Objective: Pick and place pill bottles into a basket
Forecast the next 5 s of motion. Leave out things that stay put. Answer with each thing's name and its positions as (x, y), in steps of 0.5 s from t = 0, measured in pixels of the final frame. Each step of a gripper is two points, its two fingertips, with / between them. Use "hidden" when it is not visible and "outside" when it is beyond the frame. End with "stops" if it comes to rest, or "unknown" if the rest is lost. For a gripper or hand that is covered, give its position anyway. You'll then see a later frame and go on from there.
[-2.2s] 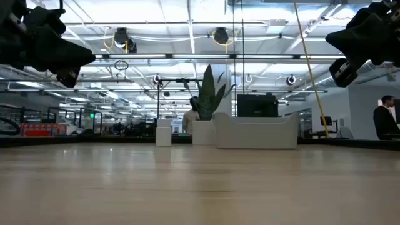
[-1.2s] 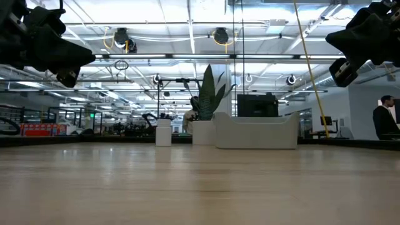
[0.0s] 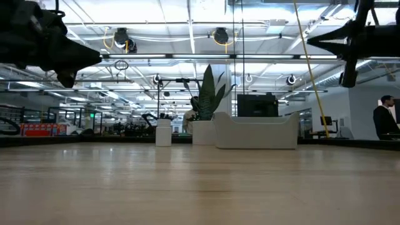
robot's left gripper: (103, 59)/(101, 55) (104, 32)/(103, 26) (102, 32)/(101, 26) (102, 29)/(100, 24) (102, 28)/(101, 22) (105, 40)/(104, 34) stops
robot's right gripper: (308, 47)/(308, 47) (309, 44)/(309, 45) outside outside outside/(317, 5) outside outside outside outside outside outside

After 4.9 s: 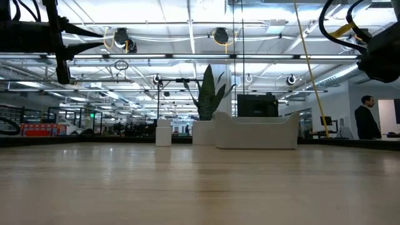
white pill bottle: hidden (336, 81) (283, 38) hidden hidden hidden (232, 21) (244, 51) (256, 81) (265, 108) (267, 123)
robot's left gripper: (105, 43)/(105, 37) (105, 43)/(105, 37) (105, 70)/(105, 65) (104, 74)/(103, 71) stops
robot's right gripper: outside (337, 49)/(352, 63) (281, 7)/(287, 22) outside outside outside (235, 13)/(241, 21) (250, 41)/(257, 47) (257, 69)/(263, 73) (266, 100)/(271, 102) (271, 113)/(276, 114)

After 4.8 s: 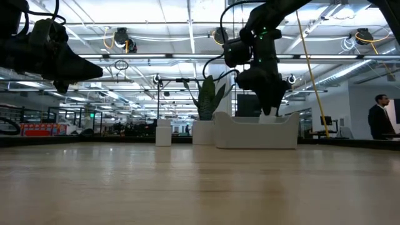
white pill bottle: (267, 121) (266, 125) (266, 128) (266, 131) stops
robot's right gripper: (271, 110)/(276, 112) (269, 114)/(274, 115) (272, 122)/(277, 122) (269, 122)/(274, 123) (266, 112)/(273, 114) (260, 54)/(270, 66) outside/(281, 11) outside outside outside outside

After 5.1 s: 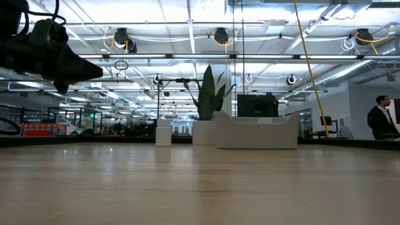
robot's right gripper: outside outside outside outside outside outside outside outside outside outside outside/(225, 7)

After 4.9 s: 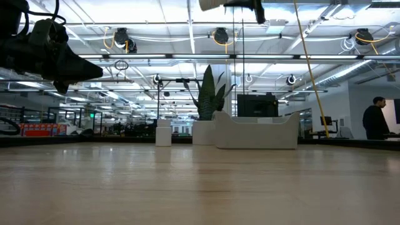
white pill bottle: (214, 1) (217, 34) (249, 66) (269, 78) (276, 87) (278, 101) (278, 115) (280, 125) (281, 130) stops
robot's right gripper: outside/(228, 1) (224, 22)/(229, 30) (254, 54)/(259, 58) (265, 60)/(269, 64) (280, 73)/(285, 76) (281, 85)/(286, 88) (282, 99)/(286, 100) (284, 107)/(288, 108) (285, 119)/(289, 119) (288, 115)/(292, 116) (283, 91)/(288, 94)

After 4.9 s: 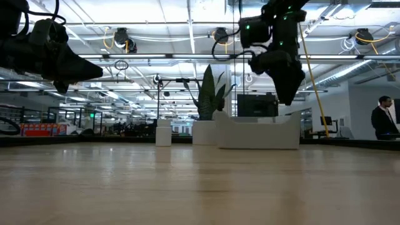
robot's left gripper: (104, 75)/(104, 72) (104, 75)/(104, 72) (104, 74)/(104, 72) (104, 74)/(104, 72) (104, 74)/(104, 72) (104, 74)/(104, 72) (104, 75)/(104, 72) (105, 38)/(104, 33) outside outside (152, 15)/outside
robot's right gripper: (284, 98)/(289, 101) (271, 47)/(271, 48) (282, 5)/(282, 5) (309, 24)/(309, 24) (323, 39)/(323, 39) (326, 53)/(326, 53) (324, 46)/(324, 46) (324, 41)/(323, 41) stops

